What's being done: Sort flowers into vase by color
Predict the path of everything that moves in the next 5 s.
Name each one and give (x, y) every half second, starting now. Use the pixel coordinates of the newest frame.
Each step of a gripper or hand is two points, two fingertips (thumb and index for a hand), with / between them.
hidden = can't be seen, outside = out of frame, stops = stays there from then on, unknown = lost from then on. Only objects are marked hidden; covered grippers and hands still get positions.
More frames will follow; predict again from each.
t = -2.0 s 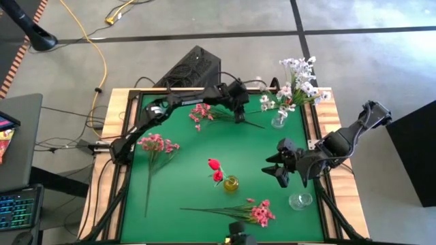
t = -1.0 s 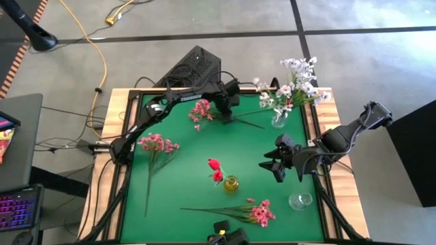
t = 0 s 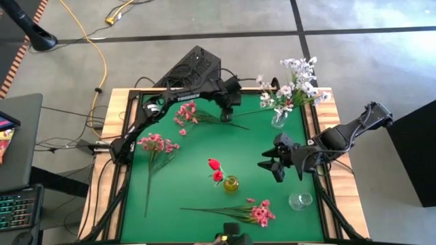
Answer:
robot's left gripper: (232, 108)/(232, 113) (234, 110)/(235, 115) (232, 113)/(232, 117) (235, 112)/(235, 117) (238, 112)/(238, 116) (244, 105)/(246, 109) (250, 109)/(253, 111) (245, 116)/(247, 117) (245, 117)/(247, 119) (245, 117)/(245, 117) (250, 113)/(250, 113)
robot's right gripper: (258, 164)/(263, 155) (257, 162)/(261, 153) (256, 161)/(260, 153) (256, 162)/(260, 153) (256, 162)/(260, 153) (255, 162)/(259, 152) (255, 163)/(259, 155) (253, 164)/(257, 156) (256, 175)/(258, 167) (259, 180)/(260, 171) (259, 181)/(260, 171)

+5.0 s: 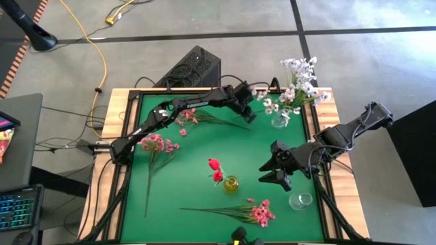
hand on the right: outside outside outside outside outside outside outside (324, 237)/(326, 215) (309, 225)/(308, 200) (304, 230)/(312, 216) (300, 238)/(313, 232)
robot's left gripper: (250, 113)/(250, 113) (250, 111)/(253, 113) (246, 109)/(250, 113) (246, 110)/(250, 113) (248, 109)/(251, 110) (247, 96)/(250, 99) (241, 88)/(244, 91) (237, 92)/(241, 95) (241, 97)/(243, 101) (241, 101)/(244, 105) (238, 103)/(241, 108)
robot's right gripper: (259, 181)/(260, 171) (260, 181)/(260, 171) (260, 181)/(260, 171) (259, 180)/(260, 171) (259, 179)/(259, 170) (256, 159)/(253, 147) (281, 46)/(291, 42) (291, 34)/(300, 39) (286, 50)/(295, 55) (284, 73)/(294, 75) (279, 91)/(287, 86)

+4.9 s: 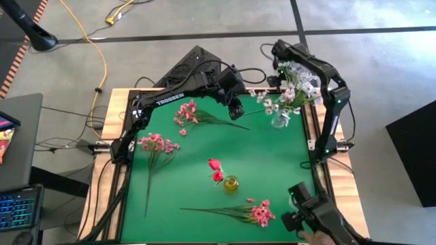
red tulip with long stem: (266, 109) (266, 109) (266, 109) (267, 109) (266, 108) (263, 102) (262, 91) (263, 81) (259, 75) (250, 71) (238, 85)
white flower bouquet: (293, 91) (290, 94) (288, 96) (287, 98) (286, 98) (286, 98) (287, 98) (289, 98) stops
hand on the right: (300, 234)/(315, 228) outside (290, 240)/(294, 224) (288, 240)/(293, 225) (287, 241)/(290, 227) (286, 240)/(290, 228) (287, 238)/(291, 225) (292, 237)/(296, 223) outside outside outside
robot's left gripper: (239, 103)/(241, 107) (239, 104)/(241, 109) (239, 104)/(241, 109) (239, 104)/(241, 109) (239, 105)/(241, 109) (239, 105)/(241, 109) (237, 104)/(239, 109) (232, 93)/(234, 98) (214, 84)/(217, 88) (197, 80)/(200, 83) (206, 101)/(208, 101)
robot's right gripper: (280, 87)/(289, 83) (272, 99)/(279, 93) (267, 110)/(269, 101) (267, 113)/(267, 104) (268, 115)/(268, 109) (265, 107)/(265, 106) (261, 91)/(261, 91) (257, 69)/(257, 68) (254, 56)/(254, 56) (246, 65)/(246, 65) (235, 86)/(235, 85)

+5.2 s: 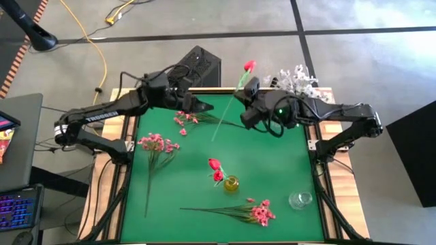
red tulip with long stem: (236, 93) (232, 99) (229, 103) (228, 103) (226, 100) (222, 82) (218, 66) (212, 62) (208, 75) (198, 94) (189, 128)
robot's left gripper: (213, 108)/(213, 107) (221, 118)/(221, 117) (224, 122)/(225, 120) (224, 122)/(225, 121) (225, 118)/(225, 118) (223, 102)/(223, 102) (220, 86)/(220, 86) (217, 89)/(217, 89) (214, 104)/(214, 104) (211, 119)/(211, 119) (199, 144)/(199, 144)
robot's right gripper: (235, 93)/(235, 93) (231, 103)/(231, 103) (227, 107)/(227, 107) (226, 109)/(225, 108) (224, 114)/(223, 113) (235, 118)/(234, 109) (260, 120)/(262, 107) (266, 139)/(266, 126) (265, 141)/(265, 127) (268, 148)/(267, 134) (272, 158)/(270, 143)

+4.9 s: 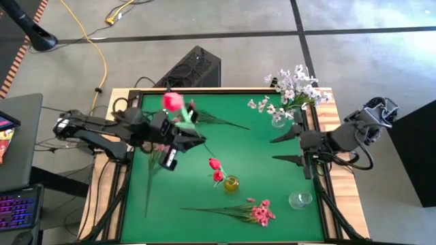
red tulip with long stem: (189, 122) (190, 152) (204, 155) (230, 130) (253, 135) (254, 152) (246, 151) (244, 142) (243, 132) (242, 125) (242, 131)
robot's left gripper: (205, 141)/(205, 141) (195, 169)/(195, 169) (213, 179)/(213, 179) (236, 134)/(236, 134) (250, 149)/(250, 149) (249, 162)/(249, 162) (244, 162)/(244, 162) (250, 135)/(250, 135) (243, 129)/(243, 129) (239, 142)/(239, 142) (242, 145)/(242, 145)
robot's right gripper: (272, 157)/(270, 143) (274, 161)/(271, 146) (278, 167)/(274, 153) (282, 181)/(279, 166) (288, 184)/(285, 169) (280, 178)/(279, 163) (272, 167)/(273, 153) (271, 165)/(272, 150) (272, 166)/(273, 151) (270, 162)/(271, 148) (269, 161)/(270, 147)

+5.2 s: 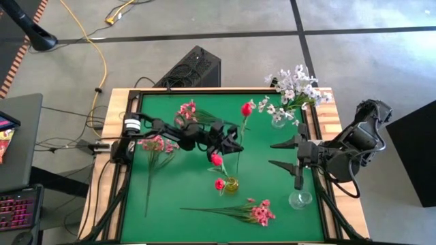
red tulip with long stem: (243, 133) (242, 145) (242, 146) (242, 156) (242, 166) (243, 174) (246, 172) stops
robot's left gripper: (242, 151)/(242, 151) (241, 161)/(241, 161) (240, 162)/(240, 162) (240, 168)/(239, 168) (238, 175)/(238, 175) (238, 180)/(238, 180) (241, 179)/(239, 180) (240, 177)/(236, 181) (241, 170)/(237, 174) (246, 161)/(243, 164) (249, 147)/(248, 151)

